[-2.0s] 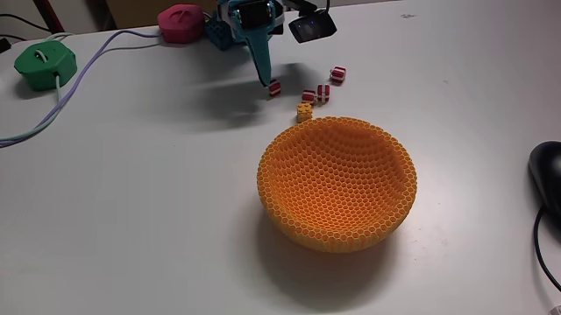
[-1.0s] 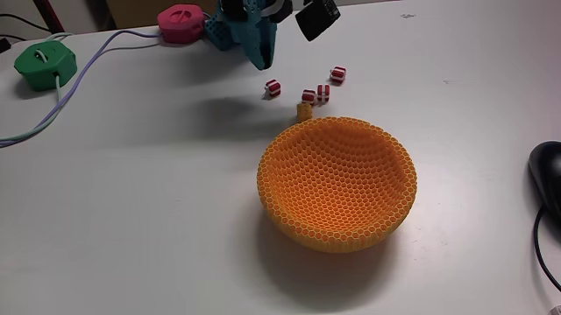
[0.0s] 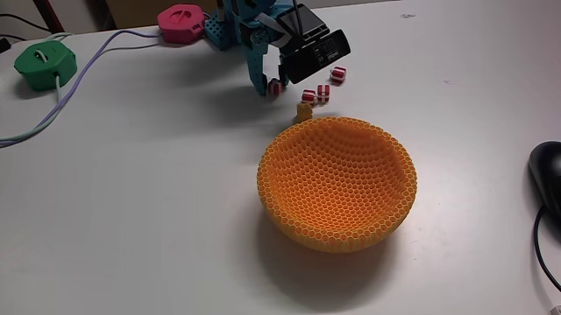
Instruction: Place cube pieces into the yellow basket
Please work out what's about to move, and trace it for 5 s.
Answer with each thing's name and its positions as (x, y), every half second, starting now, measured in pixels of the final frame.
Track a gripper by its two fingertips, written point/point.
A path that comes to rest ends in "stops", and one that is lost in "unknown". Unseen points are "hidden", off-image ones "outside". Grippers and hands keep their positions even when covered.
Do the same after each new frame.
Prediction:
red and white striped cube: (273, 88) (287, 84) (321, 114) (328, 179) (328, 193) (328, 193) (328, 193) (329, 195) (331, 198) (333, 200) (337, 188)
yellow brick cube: (304, 113) (304, 113) (304, 113) (304, 113) (304, 113) (303, 113) (302, 113) (317, 139) (337, 172) (357, 205) (334, 202)
teal robot gripper: (263, 95)/(285, 88) (275, 95)/(293, 89) (307, 126)/(329, 118) (291, 104)/(336, 92) (291, 102)/(331, 87) (291, 111)/(324, 98) (289, 121)/(315, 110) (293, 132)/(323, 121) (298, 143)/(334, 132) (303, 155)/(345, 143) (312, 94)/(329, 88)

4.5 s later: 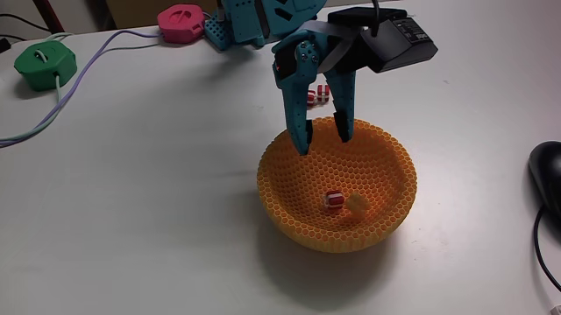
red and white striped cube: (333, 200) (337, 188) stops
yellow brick cube: (357, 205) (334, 202) (330, 201) stops
red and white striped cube: (309, 98) (309, 98) (309, 98) (309, 98) (312, 102) (315, 105) (315, 109) (315, 109) (318, 108) (322, 97) (330, 136)
red and white striped cube: (323, 93) (323, 93) (323, 93) (323, 93) (323, 96) (322, 99) (320, 102) (320, 102) (322, 101) (327, 89) (335, 122)
teal robot gripper: (303, 155)/(345, 143) (312, 94)/(329, 88) (309, 90)/(332, 80) (299, 97)/(329, 86) (302, 102)/(329, 90) (306, 107)/(330, 94) (299, 115)/(328, 100) (302, 116)/(326, 100) (308, 115)/(326, 100) (311, 103)/(331, 88) (319, 120)/(345, 107)

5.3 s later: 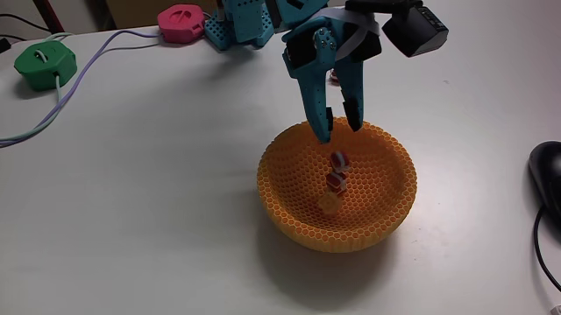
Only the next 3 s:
red and white striped cube: (335, 181) (320, 198) stops
red and white striped cube: (340, 161) (327, 179) stops
red and white striped cube: (338, 74) (338, 74) (338, 74) (338, 74) (342, 74) (353, 76) (360, 77)
teal robot gripper: (325, 143)/(356, 131) (316, 85)/(349, 71) (325, 67)/(353, 51) (324, 83)/(348, 66) (334, 85)/(349, 71) (344, 86)/(359, 77) (350, 88)/(366, 81)

